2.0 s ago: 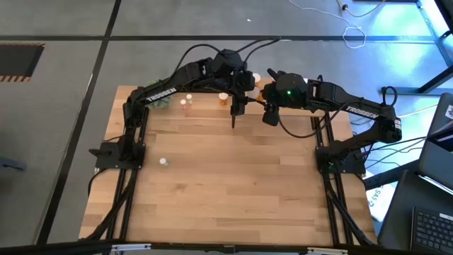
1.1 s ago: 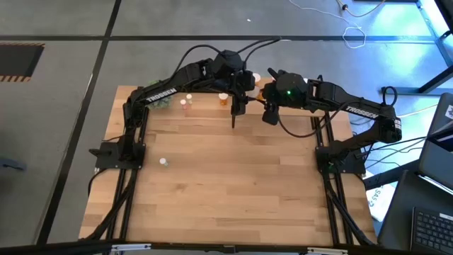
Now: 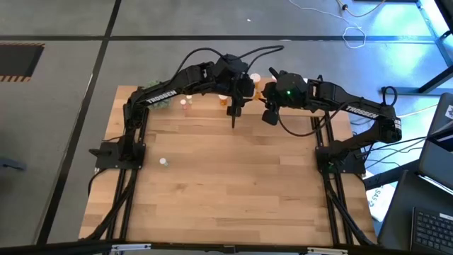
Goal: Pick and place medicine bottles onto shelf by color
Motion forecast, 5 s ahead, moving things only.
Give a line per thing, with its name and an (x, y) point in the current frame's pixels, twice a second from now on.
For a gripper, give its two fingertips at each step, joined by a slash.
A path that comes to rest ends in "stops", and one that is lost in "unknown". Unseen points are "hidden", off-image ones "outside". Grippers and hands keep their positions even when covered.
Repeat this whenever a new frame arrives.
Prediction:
orange medicine bottle with white cap: (258, 93) (255, 92) (253, 92) (252, 92) (250, 92) (248, 92) (247, 94) (246, 97) stops
robot's left gripper: (254, 88)/(252, 99) (252, 84)/(251, 95) (250, 84)/(249, 95) (250, 84)/(249, 95) (250, 84)/(249, 95) (250, 79)/(250, 91) (247, 86)/(247, 96) (246, 94)/(245, 103) stops
robot's right gripper: (259, 99)/(262, 93) (260, 100)/(262, 94) (260, 100)/(262, 94) (260, 100)/(262, 94) (260, 100)/(262, 94) (267, 98)/(270, 92) (269, 97)/(272, 91) (269, 97)/(272, 91) (269, 112)/(270, 105) stops

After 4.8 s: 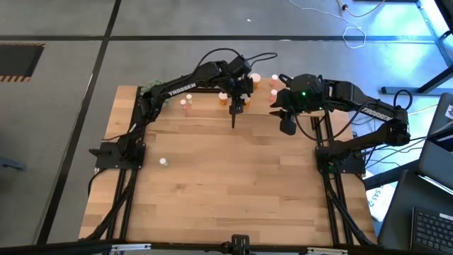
robot's left gripper: (246, 96)/(246, 104) (247, 94)/(247, 103) (247, 95)/(246, 104) (245, 95)/(245, 104) (245, 97)/(244, 106) (246, 96)/(245, 105) (246, 96)/(245, 105) (247, 93)/(246, 104) (247, 91)/(246, 102) (250, 87)/(249, 99) (231, 97)/(230, 109)

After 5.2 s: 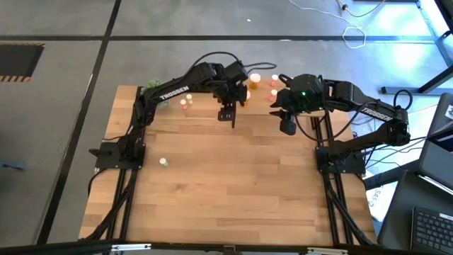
robot's left gripper: (236, 100)/(235, 112) (237, 96)/(237, 105) (238, 98)/(238, 102) (239, 100)/(239, 100) (240, 101)/(240, 101) (246, 97)/(246, 97) (239, 94)/(239, 94) (243, 95)/(243, 95) (247, 95)/(247, 95) (247, 94)/(247, 94) (237, 88)/(237, 88)

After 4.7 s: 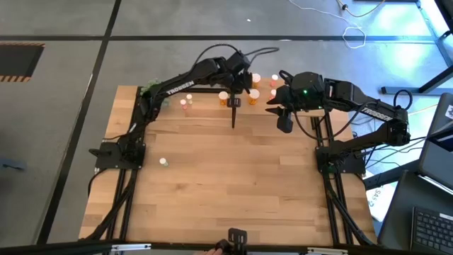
robot's left gripper: (244, 90)/(244, 90) (229, 90)/(229, 90) (207, 103)/(207, 103) (203, 117)/(203, 117) (180, 140)/(180, 140) (166, 151)/(166, 151) (162, 152)/(163, 155) (151, 148)/(153, 151) stops
robot's right gripper: (266, 110)/(267, 104) (266, 110)/(267, 104) (264, 110)/(264, 110) (253, 124)/(253, 124) (239, 138)/(239, 138) (230, 143)/(230, 139) (220, 145)/(218, 134) (202, 158)/(199, 147) (181, 166)/(178, 156) (171, 167)/(169, 158) (167, 166)/(166, 157)

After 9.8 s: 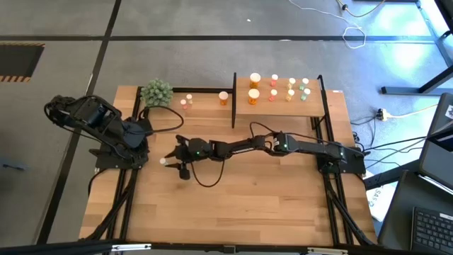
robot's right gripper: (165, 165)/(165, 157) (165, 165)/(165, 157) (165, 163)/(164, 158) (165, 162)/(165, 157) (166, 160)/(166, 155) (168, 157)/(168, 152) (173, 153)/(173, 148) (178, 154)/(177, 150) (194, 158)/(193, 154) (218, 152)/(217, 147) (238, 139)/(238, 132)

